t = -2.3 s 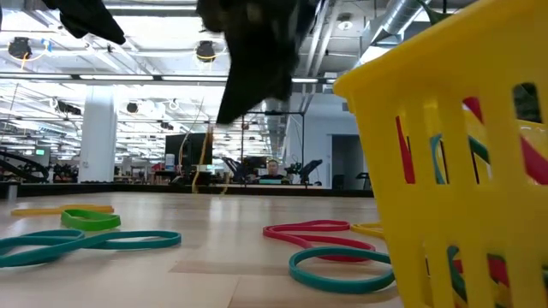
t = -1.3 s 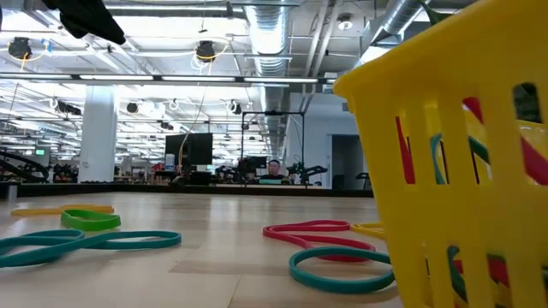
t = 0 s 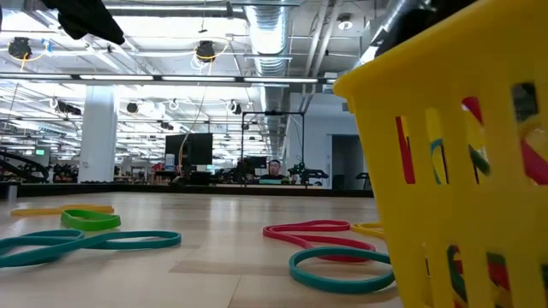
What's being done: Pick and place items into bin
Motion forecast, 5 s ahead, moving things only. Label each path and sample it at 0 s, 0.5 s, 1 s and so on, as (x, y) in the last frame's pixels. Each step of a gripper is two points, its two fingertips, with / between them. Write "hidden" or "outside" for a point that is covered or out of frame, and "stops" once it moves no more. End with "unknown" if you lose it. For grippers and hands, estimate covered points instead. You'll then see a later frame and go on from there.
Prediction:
yellow rubber band: (484, 137) (484, 148) stops
robot's left gripper: (124, 42)/(122, 37) (125, 42)/(123, 37) (128, 41)/(127, 37) (128, 41)/(127, 37) (129, 41)/(127, 37) (130, 46)/(129, 43) (134, 51)/(134, 49) stops
robot's right gripper: outside outside (406, 75)/(393, 86) (366, 129)/(361, 134) (359, 145)/(350, 153) (382, 192)/(370, 194) (380, 237)/(369, 233) (379, 241)/(370, 239) (375, 226)/(374, 226) (385, 106)/(385, 106) outside

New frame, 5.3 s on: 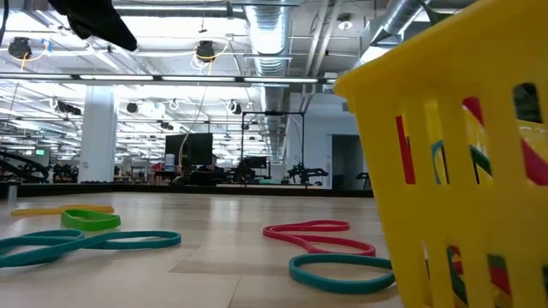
yellow rubber band: hidden (445, 10) (476, 74) (514, 150) (516, 153) stops
yellow rubber band: (63, 210) (63, 210) (63, 210) (63, 210) (63, 210) (63, 210) (63, 210) (64, 210) (65, 210) (87, 200) hidden
robot's left gripper: (136, 49)/(135, 45) (137, 48)/(136, 44) (137, 48)/(136, 44) (137, 48)/(136, 44) (137, 49)/(136, 46) (114, 114)/(112, 112) (116, 150)/(115, 149) (103, 197)/(99, 197) (105, 214)/(101, 216) (105, 206)/(105, 206) outside
robot's right gripper: outside outside outside outside outside outside outside outside/(334, 12) (306, 70)/(304, 80) (286, 88)/(288, 96) (287, 80)/(290, 91)

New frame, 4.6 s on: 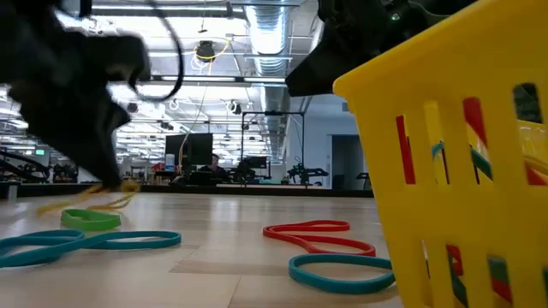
yellow rubber band: (93, 198) hidden (392, 26) (462, 53) (487, 134) (490, 164) stops
robot's left gripper: (118, 188)/(118, 188) outside outside outside outside outside (346, 29)/(346, 18) outside outside (87, 146)/(72, 145) (110, 195)/(99, 196)
robot's right gripper: (286, 88)/(289, 96) (286, 79)/(289, 90) (296, 98)/(298, 106) (309, 110)/(309, 117) (309, 111)/(310, 118) stops

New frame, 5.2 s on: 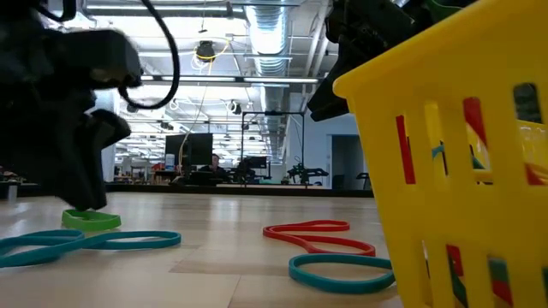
yellow rubber band: (490, 164) (490, 164) (490, 164) (490, 164) (490, 164) (490, 164) (473, 163) (466, 161) (473, 157) stops
green rubber band: (90, 220) (112, 176) (134, 132) (147, 106) hidden hidden (497, 147) (499, 150) (503, 156) stops
yellow plastic basket: (458, 156) (458, 156) (458, 156) (458, 156) (458, 156) (458, 156) (450, 158) stops
robot's left gripper: (101, 207)/(89, 209) (97, 217)/(87, 219) (97, 211)/(97, 211) outside outside outside (522, 104)/(522, 104) (519, 104)/(538, 96) outside outside outside
robot's right gripper: (310, 113)/(312, 121) (310, 113)/(312, 121) (309, 112)/(312, 121) (309, 112)/(312, 121) (309, 112)/(312, 121) (307, 109)/(310, 118) (307, 109)/(309, 118) (307, 109)/(309, 118) (306, 107)/(309, 116) (289, 85)/(293, 97) (283, 85)/(289, 97)

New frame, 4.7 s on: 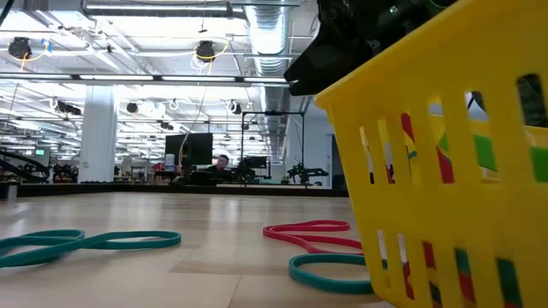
red rubber band: (319, 238) (319, 238) (319, 238) (319, 238) (319, 238) (319, 238) (316, 205) (297, 43) (483, 65) (519, 105) (531, 139)
robot's left gripper: outside outside (115, 50)/(112, 47) (115, 50)/(113, 47) (114, 51)/(112, 47) (111, 52)/(108, 49) (111, 52)/(108, 49) (109, 53)/(106, 49) (109, 53)/(106, 49) (106, 50)/(103, 45) (106, 50)/(103, 45)
robot's right gripper: (285, 82)/(289, 95) (284, 94)/(289, 105) (304, 87)/(306, 96) (279, 20)/(273, 55) (304, 165)/(297, 169) (309, 232)/(303, 225) (321, 242)/(320, 242) outside outside outside outside

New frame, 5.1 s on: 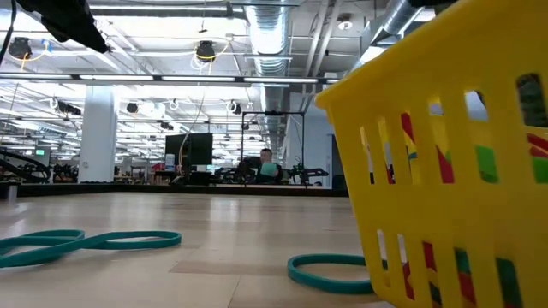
yellow rubber band: (475, 156) (475, 156) (475, 156) (475, 156) (475, 156) (488, 154) stops
teal rubber band: (343, 273) (343, 273) (343, 273) (343, 273) (343, 273) (343, 273) (343, 273) (340, 270) (329, 230) (329, 79) hidden
robot's left gripper: (106, 50)/(103, 45) (106, 50)/(102, 45) (106, 50)/(102, 45) (102, 77)/(98, 74) (105, 71)/(101, 66) stops
robot's right gripper: outside outside/(433, 16) (291, 68)/(284, 94) (286, 57)/(278, 91) (304, 150)/(295, 175) (345, 227)/(326, 242) (324, 261)/(306, 268) (304, 294)/(285, 281) (291, 289)/(289, 287) (267, 112)/(267, 113) outside

